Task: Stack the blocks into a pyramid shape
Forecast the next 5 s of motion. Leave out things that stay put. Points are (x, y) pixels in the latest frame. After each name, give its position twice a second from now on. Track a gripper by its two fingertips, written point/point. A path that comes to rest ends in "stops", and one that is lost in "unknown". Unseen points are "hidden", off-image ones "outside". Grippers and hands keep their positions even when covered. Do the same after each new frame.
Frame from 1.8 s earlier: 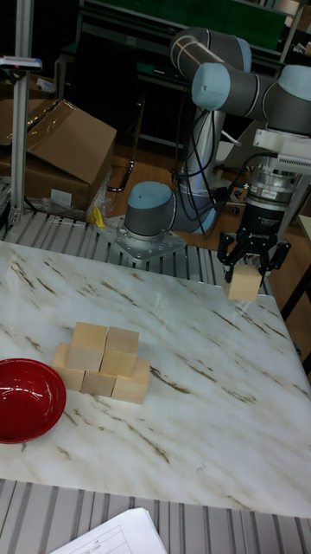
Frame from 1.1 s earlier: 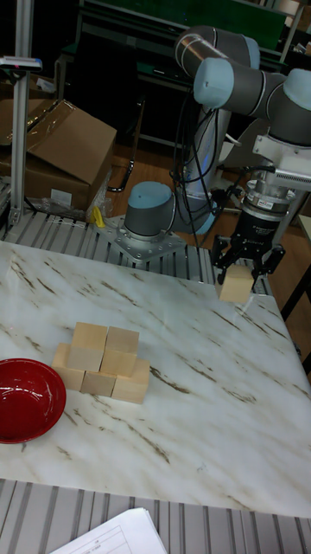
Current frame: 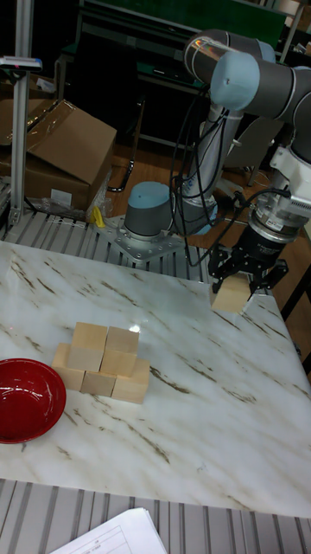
wooden cube block: (230, 294) (235, 299) (240, 311) (246, 327) (248, 333) (246, 334) (244, 334) (246, 333) (243, 332) (234, 330) (208, 340)
black two-finger gripper: (215, 292)/(249, 297) (219, 296)/(253, 304) (224, 308)/(259, 316) (229, 323)/(267, 332) (230, 330)/(269, 338) (229, 330)/(267, 339) (227, 331)/(266, 339) (228, 331)/(268, 338) (225, 331)/(265, 335) (217, 332)/(256, 330) (202, 346)/(226, 334)

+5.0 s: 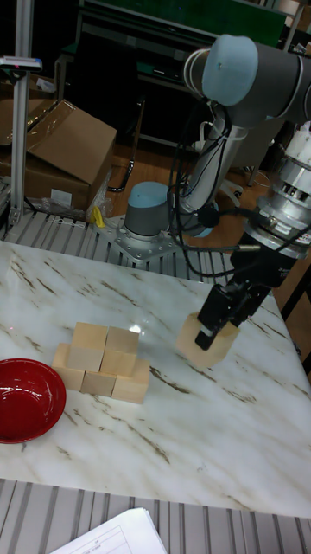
wooden cube block: (208, 340) (215, 353) (216, 357) (212, 354) (208, 350) (205, 350) (204, 352) (192, 350) (164, 339) (132, 326) (116, 314)
black two-finger gripper: (202, 346)/(226, 334) (217, 362)/(230, 344) (222, 367)/(231, 346) (219, 363)/(227, 343) (215, 360)/(223, 340) (211, 359)/(221, 339) (207, 360)/(220, 341) (194, 358)/(208, 339) (165, 347)/(179, 328) (133, 333)/(146, 315) (115, 323)/(128, 306)

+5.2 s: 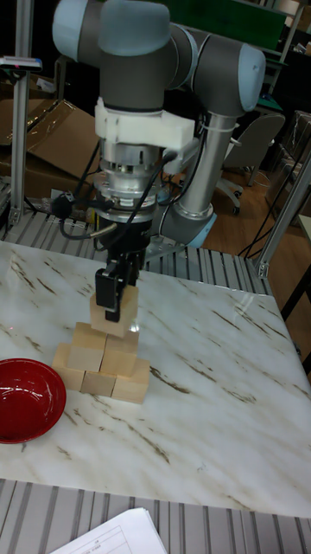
wooden cube block: (114, 310) (107, 311) (99, 311) (91, 312) (100, 315) (109, 319) (115, 316) (116, 315) (115, 318) (114, 319) (114, 321)
black two-finger gripper: (112, 319)/(125, 304) (107, 321)/(118, 304) (102, 323)/(111, 305) (97, 325)/(104, 305) (106, 328)/(113, 309) (115, 332)/(122, 312) (120, 329)/(127, 310) (122, 329)/(128, 309) (122, 331)/(125, 311) (122, 333)/(124, 312) (122, 334)/(124, 314)

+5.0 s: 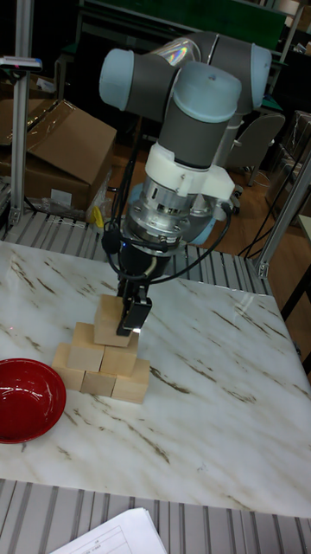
wooden cube block: (114, 321) (111, 321) (108, 321) (107, 321) (109, 321) (111, 321) (111, 321) (111, 321) (111, 322) (110, 325) (110, 326)
black two-finger gripper: (122, 334)/(124, 314) (119, 334)/(121, 314) (116, 334)/(118, 314) (114, 335)/(117, 314) (116, 335)/(119, 315) (117, 336)/(121, 315) (116, 336)/(121, 315) (116, 335)/(121, 315) (116, 337)/(121, 317) (115, 339)/(121, 319) (115, 341)/(121, 320)

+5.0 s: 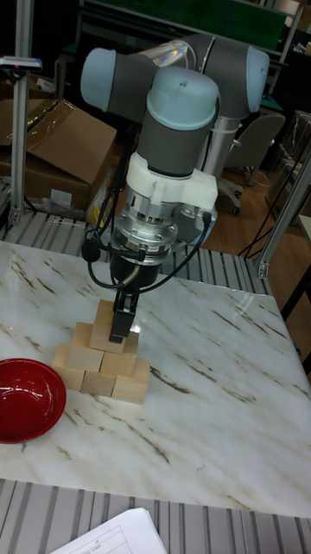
black two-finger gripper: (115, 341)/(121, 320) (114, 339)/(120, 319) (113, 338)/(119, 318) (112, 338)/(118, 318) (111, 339)/(117, 319) (110, 340)/(117, 319) (110, 339)/(116, 319) (111, 337)/(117, 317) (111, 336)/(117, 316) (109, 339)/(116, 318) (110, 340)/(117, 320)

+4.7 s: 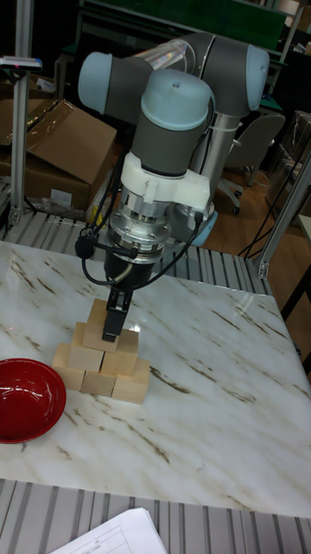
black two-finger gripper: (108, 340)/(115, 319) (112, 340)/(118, 320) (113, 340)/(119, 320) (113, 340)/(119, 319) (114, 339)/(119, 319) (111, 342)/(117, 313) (109, 342)/(115, 310) (110, 339)/(116, 307) (114, 333)/(120, 301) (118, 328)/(124, 295) (119, 328)/(125, 295)

